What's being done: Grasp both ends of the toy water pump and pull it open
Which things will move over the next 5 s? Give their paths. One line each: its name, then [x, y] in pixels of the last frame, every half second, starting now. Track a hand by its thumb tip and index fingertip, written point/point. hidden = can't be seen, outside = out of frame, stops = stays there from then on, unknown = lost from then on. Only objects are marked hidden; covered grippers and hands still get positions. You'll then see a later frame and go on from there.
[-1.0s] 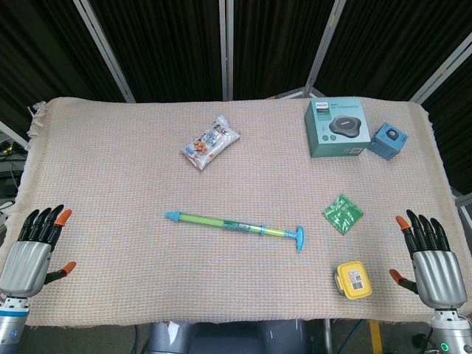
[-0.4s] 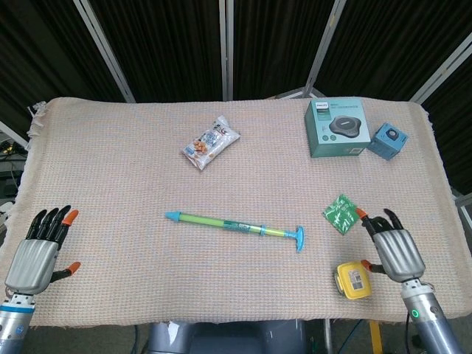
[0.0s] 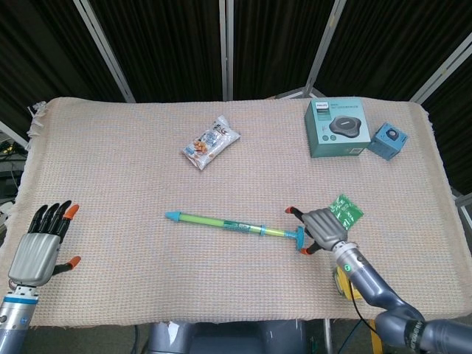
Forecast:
green and blue toy water pump: [237, 227] [237, 227] [237, 227] [237, 227] [238, 220] [239, 218] [236, 221] [234, 223] [232, 224] [229, 223] [220, 215]
left robot hand: [80, 258]/[77, 206] [79, 256]/[77, 204] [80, 256]/[79, 205] [82, 256]/[82, 205] [100, 248]/[107, 198] [138, 233]/[151, 187] [171, 235]/[186, 191] [192, 237]/[204, 207] [196, 233]/[203, 214] [190, 225]/[193, 213] [166, 216]/[167, 205]
right robot hand: [301, 251]/[286, 211] [285, 247]/[276, 222] [286, 243]/[281, 227] [285, 240]/[282, 228] [286, 236]/[284, 225] [290, 232]/[288, 223] [286, 233]/[284, 224] [285, 234]/[284, 225] [286, 234]/[284, 224] [287, 232]/[286, 223] [294, 225]/[293, 216]

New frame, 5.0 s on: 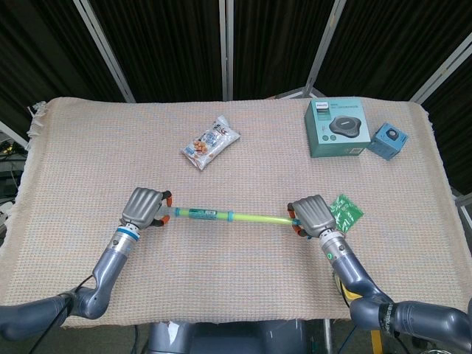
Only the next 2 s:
green and blue toy water pump: [221, 215] [210, 210] [207, 212] [208, 216] [209, 218]
left robot hand: [168, 217]/[169, 205] [138, 211]/[137, 201] [127, 212]/[128, 192] [117, 218]/[119, 176] [105, 222]/[103, 171]
right robot hand: [294, 225]/[293, 217] [304, 219]/[303, 211] [305, 223]/[299, 200] [313, 229]/[299, 183] [322, 229]/[309, 181]

